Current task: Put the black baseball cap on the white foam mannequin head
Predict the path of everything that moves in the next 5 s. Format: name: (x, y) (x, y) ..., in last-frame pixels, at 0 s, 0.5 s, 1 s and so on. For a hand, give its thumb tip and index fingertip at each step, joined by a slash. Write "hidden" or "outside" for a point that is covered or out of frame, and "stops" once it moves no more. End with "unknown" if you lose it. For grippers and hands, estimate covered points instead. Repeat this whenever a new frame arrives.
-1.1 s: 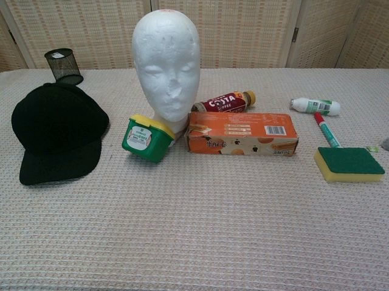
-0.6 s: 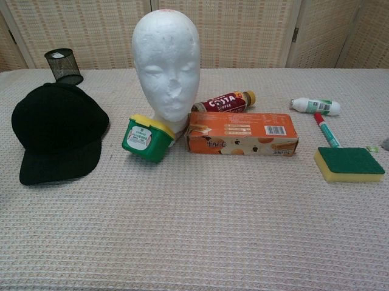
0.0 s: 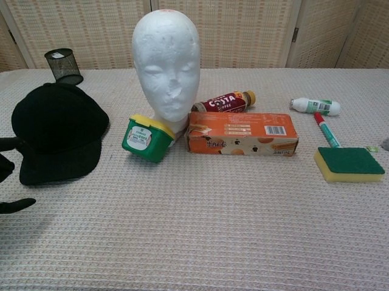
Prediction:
black baseball cap: (59, 132) (59, 132) (59, 132) (59, 130) (57, 120) (47, 83) (50, 27) (105, 2) (155, 13) (167, 27) (167, 40)
five-fingered robot hand: (35, 201)/(26, 144) (58, 193)/(63, 160) (53, 186)/(61, 165) (47, 176)/(53, 162) (30, 157)/(35, 145) outside outside outside (108, 34)/(109, 16) (77, 59)/(75, 15) (27, 101)/(16, 12)

